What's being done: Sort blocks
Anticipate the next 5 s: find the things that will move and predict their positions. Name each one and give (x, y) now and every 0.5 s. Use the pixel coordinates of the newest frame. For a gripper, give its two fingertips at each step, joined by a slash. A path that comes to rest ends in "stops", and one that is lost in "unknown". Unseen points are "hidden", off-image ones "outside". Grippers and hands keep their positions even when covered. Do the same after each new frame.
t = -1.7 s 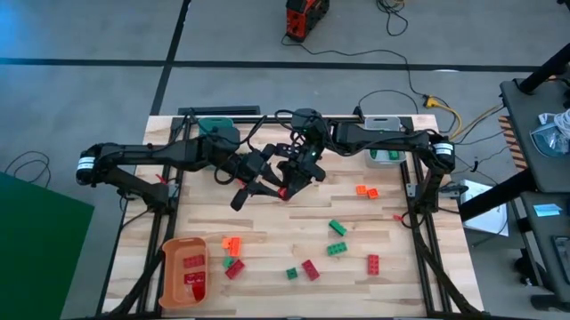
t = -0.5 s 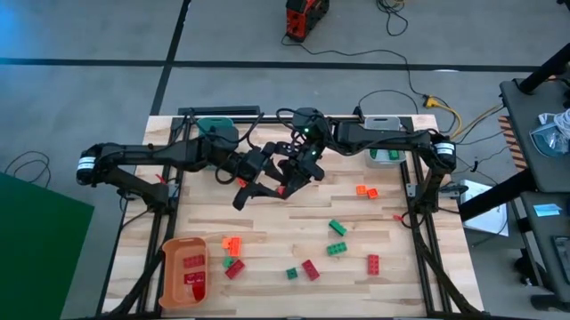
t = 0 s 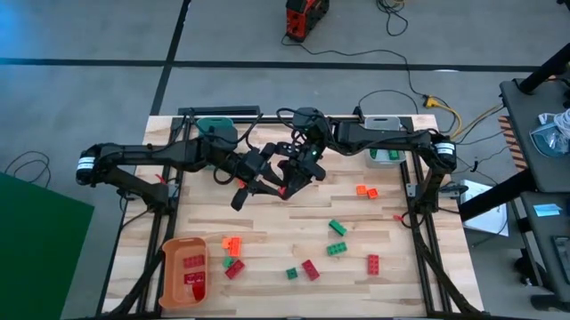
small red block: (281, 190) (284, 192) (287, 193) (281, 178) (272, 158) (271, 147) (272, 138) (272, 132) hidden hidden hidden
left gripper: (280, 195)/(285, 186) (275, 190)/(280, 179) (271, 186)/(275, 172) (263, 174)/(266, 159) (255, 161)/(257, 145) (256, 149)/(253, 138) (262, 147)/(261, 141) (271, 138)/(269, 134) (277, 135)/(275, 129) (282, 134)/(281, 124) (281, 135)/(279, 126)
right gripper: (285, 198)/(281, 186) (288, 199)/(283, 187) (291, 201)/(285, 188) (283, 185)/(280, 172) (271, 165)/(273, 151) (269, 154)/(271, 140) (270, 146)/(272, 134) (271, 141)/(274, 132) (267, 137)/(270, 128) (262, 133)/(264, 124) (260, 136)/(261, 126)

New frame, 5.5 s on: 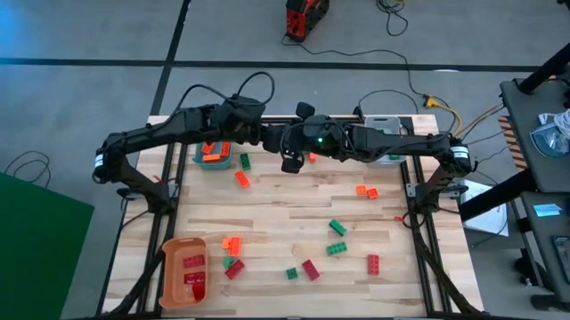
small red block: hidden hidden (255, 210) (231, 231) (231, 230) hidden hidden hidden hidden hidden hidden
left gripper: (279, 136)/(278, 128) (275, 139)/(274, 130) (260, 148)/(261, 138) (216, 184)/(223, 168) (219, 214)/(224, 198) (221, 229)/(232, 214) (220, 238)/(238, 227) (217, 240)/(240, 231) (218, 238)/(240, 230) (221, 235)/(241, 226) (224, 234)/(242, 225)
right gripper: (257, 140)/(259, 127) (266, 143)/(268, 129) (279, 147)/(280, 130) (307, 149)/(305, 132) stops

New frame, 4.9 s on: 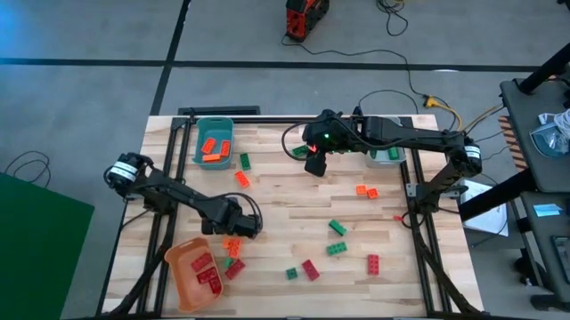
left gripper: (224, 235)/(242, 226) (227, 228)/(243, 220) (230, 221)/(245, 214) (231, 219)/(248, 213) (234, 217)/(251, 212) (236, 216)/(252, 214) (238, 219)/(251, 216) (239, 220)/(250, 217) (235, 219)/(246, 216) (229, 219)/(239, 215) (204, 234)/(214, 228)

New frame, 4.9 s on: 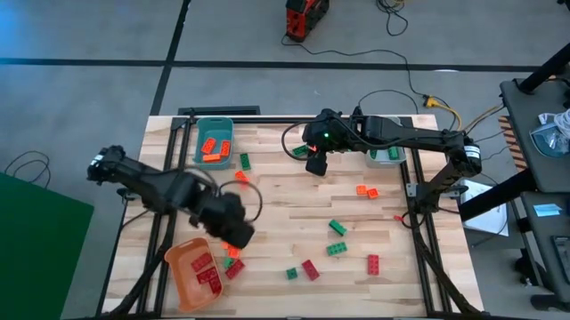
left gripper: (209, 227)/(219, 221) (191, 253)/(200, 247) (181, 259)/(191, 253) (185, 252)/(200, 241) (203, 257)/(219, 245) (213, 269)/(226, 259) (208, 274)/(220, 265) (203, 264)/(216, 254) (199, 250)/(213, 239) (228, 188)/(233, 174) (249, 173)/(248, 158)
right gripper: (308, 149)/(305, 133) (308, 149)/(305, 133) (308, 149)/(305, 133) (308, 149)/(305, 133) (307, 149)/(304, 133) (306, 149)/(304, 133) (306, 149)/(304, 133) (308, 150)/(305, 134) (311, 151)/(307, 134) (330, 166)/(322, 149) (343, 207)/(332, 194)

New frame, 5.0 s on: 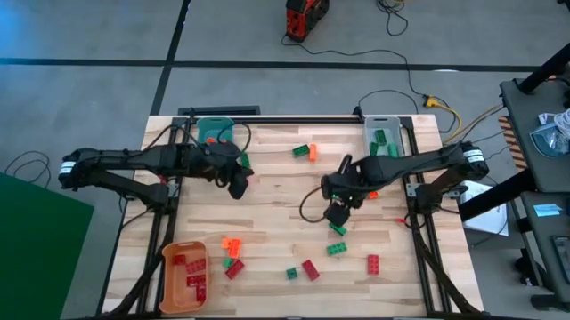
long green block: (338, 228) (338, 228) hidden hidden hidden (373, 132) stops
left gripper: (249, 173)/(248, 158) (252, 167)/(250, 159) (253, 164)/(251, 160) (253, 163)/(251, 159) (254, 163)/(252, 159) (255, 163)/(253, 159) (255, 162)/(254, 158) (256, 161)/(254, 157) (257, 164)/(255, 161) (238, 175)/(238, 163) (233, 183)/(234, 168)
right gripper: (343, 207)/(332, 194) (342, 224)/(332, 214) (343, 215)/(334, 206) (345, 188)/(338, 180) (347, 162)/(342, 153) (377, 133)/(368, 130) (379, 131)/(368, 128) (382, 129)/(368, 126) (383, 129)/(367, 125) (380, 132)/(365, 127) (379, 134)/(364, 129)

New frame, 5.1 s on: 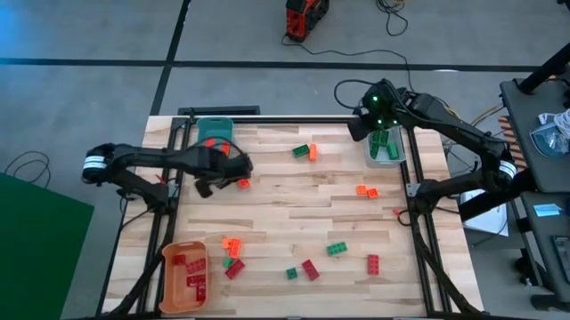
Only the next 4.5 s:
long orange block: (241, 179) (242, 179) (242, 180) hidden hidden hidden hidden (228, 156) (210, 141) (209, 141)
left gripper: (232, 184)/(234, 169) (236, 187)/(243, 172) (237, 187)/(247, 174) (237, 185)/(247, 175) (238, 183)/(247, 176) (238, 182)/(247, 176) (236, 175)/(245, 170) (222, 157)/(232, 154) (204, 140)/(216, 140) (201, 140)/(218, 140)

